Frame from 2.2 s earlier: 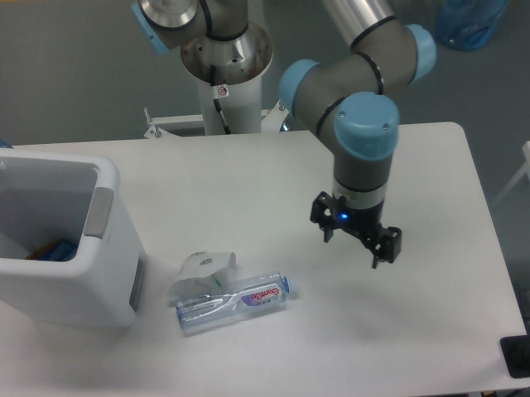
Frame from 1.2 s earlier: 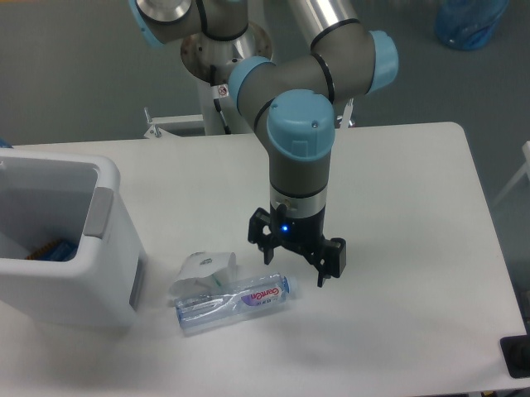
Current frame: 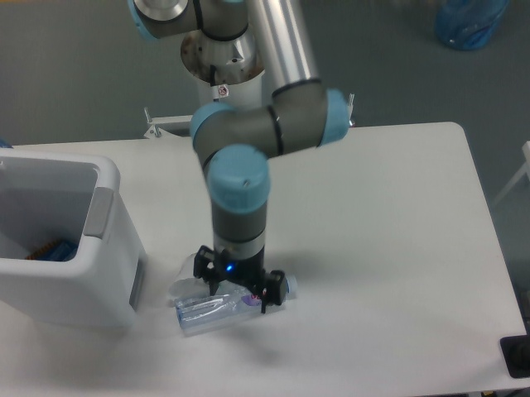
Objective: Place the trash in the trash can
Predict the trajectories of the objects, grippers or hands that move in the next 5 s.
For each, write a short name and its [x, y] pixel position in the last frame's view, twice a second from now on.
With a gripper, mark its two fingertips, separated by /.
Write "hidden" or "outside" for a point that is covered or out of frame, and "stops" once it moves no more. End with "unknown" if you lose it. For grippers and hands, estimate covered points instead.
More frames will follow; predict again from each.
clear plastic water bottle: [235, 303] [235, 303] [235, 302] [234, 300] [234, 298] [251, 301] [244, 317] [178, 296] [92, 253] [39, 213] [21, 206]
gripper: [263, 306]/[216, 289] [245, 321]/[204, 300] [224, 331]/[192, 301] [211, 333]/[182, 300] [205, 333]/[185, 310] [227, 335]/[212, 320] [241, 361]/[220, 347] [191, 337]/[166, 314] [93, 273]/[72, 240] [9, 204]/outside outside

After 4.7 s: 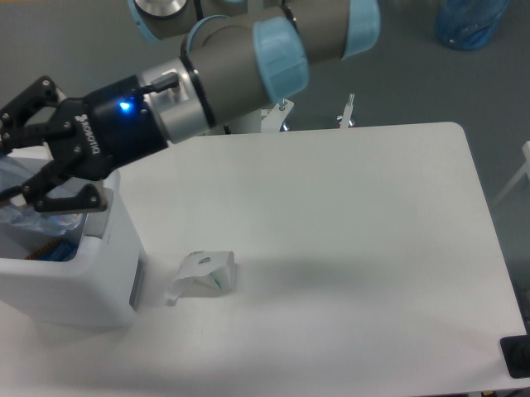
clear plastic water bottle: [26, 201] [18, 208] [31, 231] stops
white plastic wrapper: [203, 275] [203, 275] [203, 275] [203, 275] [203, 275] [203, 275] [203, 275] [203, 275] [201, 277] [217, 304] [196, 317]
gripper: outside outside outside [112, 250]/[76, 184] [267, 308]/[214, 262] [295, 320]/[247, 285] [258, 287]/[222, 255] [229, 275]/[202, 247] [207, 262]/[206, 262] [225, 280]/[225, 280] [209, 296]/[209, 296]

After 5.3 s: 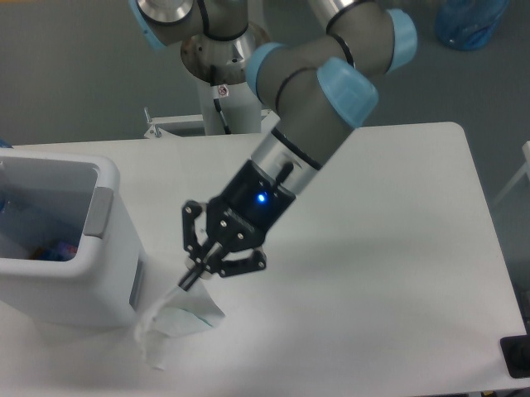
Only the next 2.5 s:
white plastic wrapper: [178, 320] [109, 270] [48, 217] hidden hidden hidden
gripper: [190, 288]/[190, 288] [87, 201]/[87, 201] [55, 193]/[4, 141] [57, 197]/[4, 141] [169, 304]/[104, 268] [278, 305]/[232, 276]

